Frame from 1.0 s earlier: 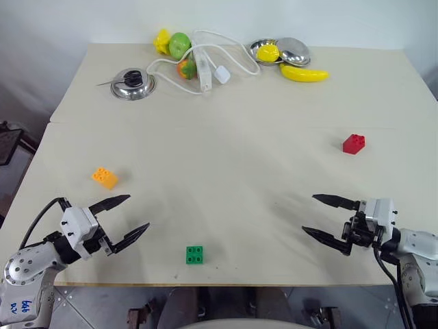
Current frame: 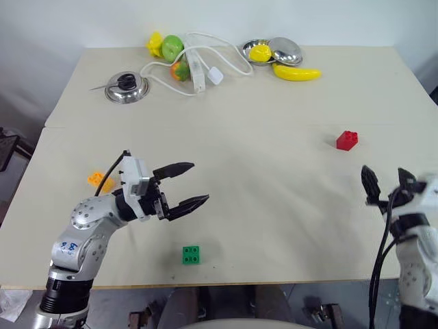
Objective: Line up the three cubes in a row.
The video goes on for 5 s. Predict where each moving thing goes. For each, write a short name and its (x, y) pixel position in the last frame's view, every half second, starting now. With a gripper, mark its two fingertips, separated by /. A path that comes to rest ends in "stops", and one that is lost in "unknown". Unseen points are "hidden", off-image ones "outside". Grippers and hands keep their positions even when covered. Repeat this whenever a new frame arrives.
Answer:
red toy brick: (347, 141) (358, 144) (356, 140) (288, 175) (285, 174) (283, 173) (290, 175) (287, 174) (292, 175) (298, 178) (294, 175)
green toy brick: (191, 255) (195, 254) (195, 254) (193, 255) (193, 255) (192, 256) (196, 253) (194, 255) (194, 234) (233, 167) (252, 172)
orange toy brick: (101, 182) (107, 177) (107, 177) (102, 180) (102, 180) (101, 180) (109, 176) (104, 178) (110, 175) (117, 172) (111, 174)
left gripper: (194, 164)/(209, 196) (200, 170)/(214, 201) (198, 172)/(213, 202) (188, 175)/(201, 204) (178, 178)/(192, 206) (152, 184)/(169, 209) (118, 232)/(131, 265) (198, 239)/(203, 279) (195, 225)/(202, 244) (235, 162)/(239, 176) (252, 166)/(254, 182)
right gripper: (400, 168)/(364, 165) (370, 142)/(339, 140) (362, 141)/(344, 142) (287, 168)/(281, 185) (282, 166)/(279, 184) (290, 146)/(291, 180) (286, 197)/(293, 236) (318, 212)/(322, 252) (312, 210)/(313, 252) (333, 186)/(322, 223) (347, 194)/(331, 226)

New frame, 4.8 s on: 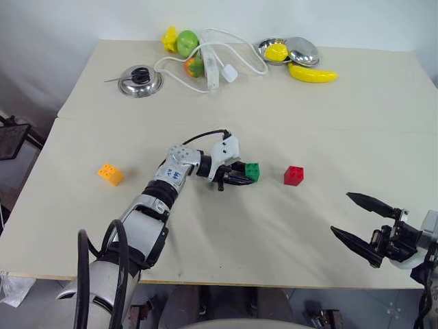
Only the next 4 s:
orange toy brick: (111, 174) (111, 174) (104, 177) (105, 177) (105, 177) (120, 177) (158, 174) (196, 172) (211, 171)
left gripper: (253, 167)/(255, 181) (251, 164)/(253, 184) (182, 174)/(184, 209) (144, 176)/(156, 202) (107, 179)/(129, 194) (112, 174)/(136, 187) (154, 170)/(169, 184) (195, 167)/(202, 181) (211, 165)/(215, 180)
right gripper: (346, 193)/(331, 227) (348, 195)/(331, 225) (309, 176)/(299, 210) (300, 176)/(291, 211) (290, 176)/(283, 212) (293, 181)/(284, 216) (307, 188)/(295, 223) (321, 196)/(306, 230) (328, 200)/(311, 232)

